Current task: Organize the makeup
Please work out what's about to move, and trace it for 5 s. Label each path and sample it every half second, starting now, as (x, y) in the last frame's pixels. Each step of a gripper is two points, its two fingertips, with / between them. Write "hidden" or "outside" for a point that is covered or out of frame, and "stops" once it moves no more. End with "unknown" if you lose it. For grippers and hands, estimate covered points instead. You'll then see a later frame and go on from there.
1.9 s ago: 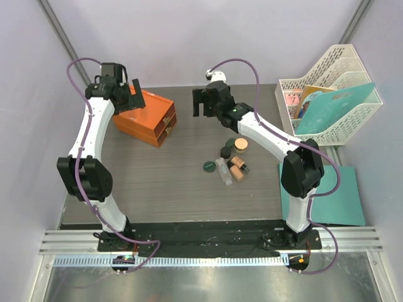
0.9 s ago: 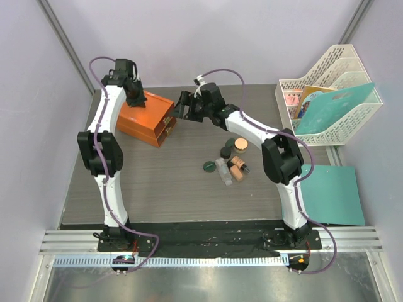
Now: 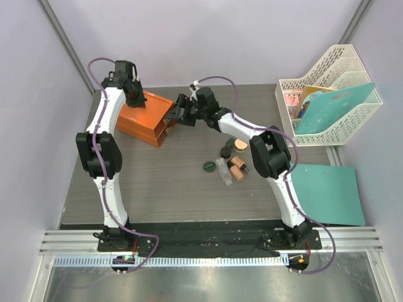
clear upper drawer with gold knob: (149, 114) (149, 114) (149, 114) (149, 114) (160, 118) (172, 122) (179, 125) (183, 126) stops
right gripper: (166, 118)/(177, 123) (165, 119)/(174, 123) (165, 120)/(171, 122) (167, 120)/(169, 121) (178, 124)/(180, 126) (190, 128)/(192, 130) (197, 132)/(200, 134) (207, 135)/(214, 135) (218, 155)/(226, 156) (217, 167)/(227, 165) (218, 167)/(226, 165)

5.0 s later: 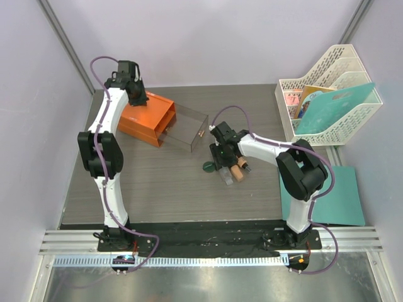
clear plastic bottle: (224, 171) (218, 151) (206, 132) (193, 125) (184, 126) (178, 131) (175, 133) stops
beige foundation bottle with black cap: (236, 171) (236, 171) (236, 171) (236, 171) (236, 171) (236, 171) (236, 171) (236, 171) (234, 167) (226, 150) (213, 122)
right gripper: (219, 169)/(227, 167) (213, 149)/(221, 147) (200, 129)/(209, 128) (185, 121)/(195, 121) (178, 121)/(187, 121) (175, 120)/(186, 120) (197, 134)/(207, 133) (219, 155)/(230, 153) (225, 166)/(237, 163) (220, 151)/(230, 148) (208, 126)/(217, 125)

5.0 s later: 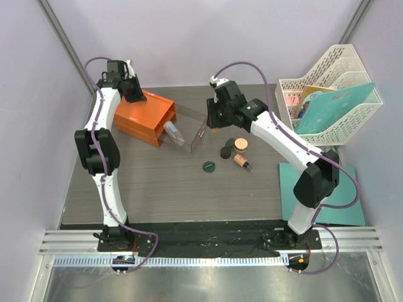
beige foundation bottle with black cap: (214, 122) (201, 122) (188, 121) stops
tan foundation pump bottle: (242, 162) (240, 165) (237, 168) (235, 170) (234, 172) (233, 171) (231, 163) (215, 140) (193, 119) (189, 127) (185, 133)
right gripper: (210, 126)/(219, 125) (197, 125)/(205, 123) (183, 123)/(192, 121) (190, 127)/(201, 125) (210, 148)/(220, 144) (221, 171)/(233, 165) (223, 162)/(232, 158) (210, 139)/(218, 136) (188, 117)/(196, 114) (186, 121)/(195, 119) (188, 123)/(195, 122)

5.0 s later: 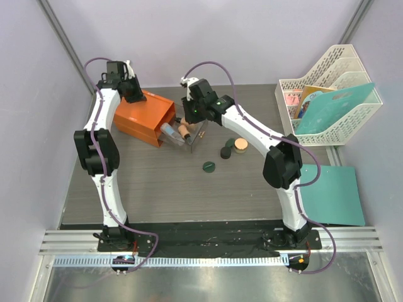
clear upper drawer with gold knob: (183, 126) (183, 126) (182, 126) (171, 122) (154, 116) (150, 114) stops
clear plastic bottle: (173, 134) (173, 134) (172, 134) (161, 130) hidden hidden hidden hidden hidden hidden hidden
beige foundation bottle with black cap: (186, 123) (186, 122) (185, 122) (175, 117) hidden hidden hidden hidden hidden hidden hidden
tan foundation pump bottle: (185, 133) (185, 133) (185, 133) (176, 129) hidden hidden hidden hidden hidden hidden hidden
right gripper: (188, 123)/(195, 122) (202, 129)/(207, 129) (206, 133)/(210, 133) (192, 130)/(195, 131) (173, 124)/(176, 125) (167, 124)/(171, 125) (170, 123)/(173, 127) (174, 122)/(177, 129) (172, 125)/(175, 132) (169, 128)/(173, 134) (168, 129)/(171, 134)

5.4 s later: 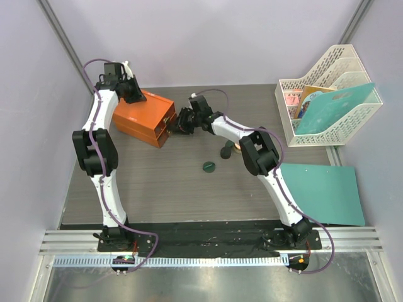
clear lower drawer with gold knob: (153, 125) (163, 129) (174, 134) (180, 136) stops
round jar with gold lid: (241, 145) (241, 145) (241, 145) (241, 145) (241, 145) (241, 145) (242, 145) (243, 144) (239, 134) (213, 125) (185, 134)
right gripper: (169, 130)/(171, 132) (180, 133)/(182, 135) (191, 139)/(195, 141) (199, 142)/(208, 145) (213, 142)/(227, 142) (229, 148)/(248, 147) (235, 151)/(251, 150) (235, 147)/(250, 146) (231, 136)/(245, 135) (207, 128)/(219, 127) (179, 137)/(191, 134)

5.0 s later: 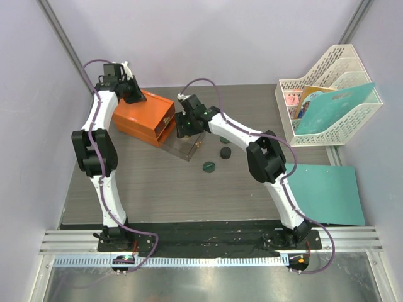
small black jar: (225, 153) (225, 153) (225, 153) (225, 153) (225, 153) (225, 152) hidden (190, 129) (193, 134) (195, 135) (196, 135)
right gripper: (179, 137)/(191, 134) (177, 138)/(189, 135) (192, 137)/(205, 135) (217, 148)/(231, 146) (219, 156)/(232, 154) (212, 140)/(223, 138) (194, 121)/(204, 120) (186, 133)/(195, 131) (193, 134)/(203, 132) (205, 131)/(218, 130) (218, 137)/(230, 136)

